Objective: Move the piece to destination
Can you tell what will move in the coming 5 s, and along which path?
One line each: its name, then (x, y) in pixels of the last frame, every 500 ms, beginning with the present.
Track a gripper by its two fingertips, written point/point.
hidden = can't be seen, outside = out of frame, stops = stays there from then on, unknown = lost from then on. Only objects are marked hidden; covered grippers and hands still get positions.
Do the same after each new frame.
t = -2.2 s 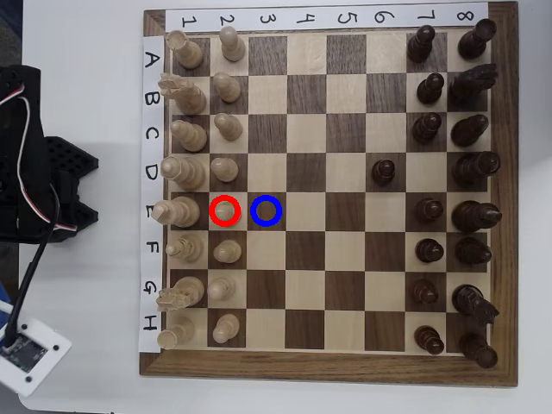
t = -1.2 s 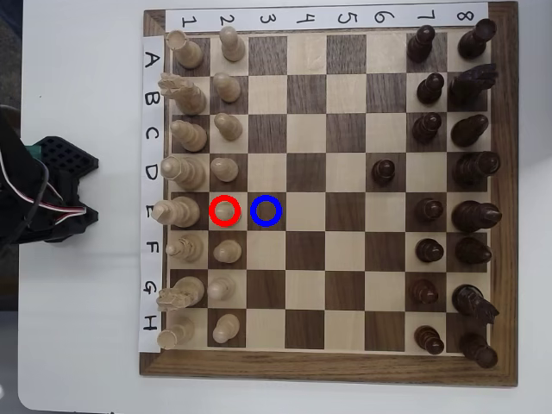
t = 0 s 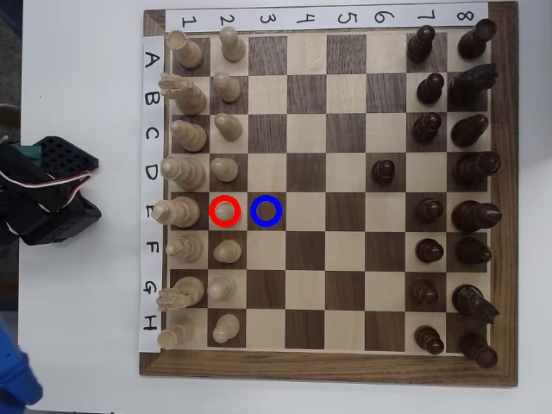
gripper: (42, 408)/(41, 408) (92, 382)/(92, 382) (130, 362)/(130, 362) (173, 317)/(173, 317) (207, 273)/(207, 273) (217, 245)/(217, 245) (202, 215)/(202, 216) (190, 192)/(189, 195) (205, 194)/(204, 196) (221, 194)/(217, 209) (226, 195)/(220, 219)

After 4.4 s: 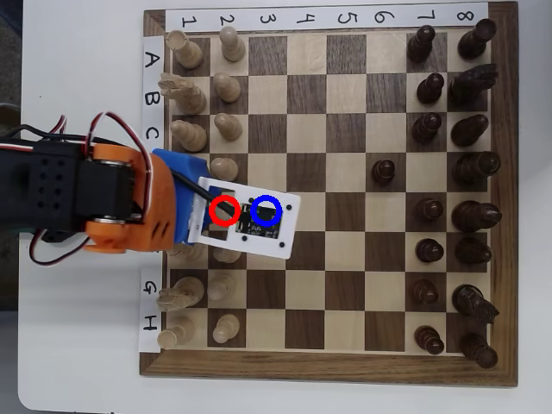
gripper: (218, 194)/(216, 204) (225, 195)/(219, 218) (230, 199)/(223, 222) (234, 199)/(227, 222) (237, 200)/(230, 222) (237, 205)/(233, 216) (237, 209)/(233, 219) (232, 208)/(228, 219) (244, 209)/(240, 220) (259, 201)/(256, 212) (260, 201)/(257, 212)

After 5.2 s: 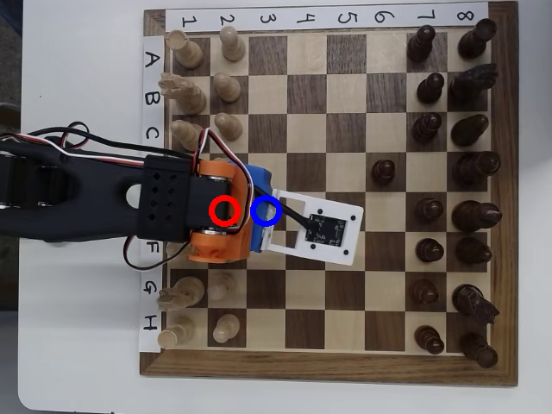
gripper: (266, 202)/(262, 212) (277, 201)/(274, 212) (279, 199)/(276, 210) (279, 200)/(277, 210) (280, 200)/(277, 212) (280, 199)/(272, 229) (283, 188)/(276, 220) (299, 188)/(293, 225) (301, 236)/(310, 282) outside outside

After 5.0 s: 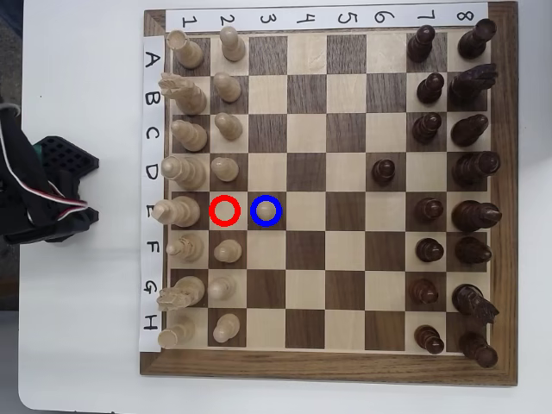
gripper: outside outside (42, 386)/(42, 386) (65, 345)/(65, 345) (61, 333)/(61, 333) (56, 332)/(56, 332) stops

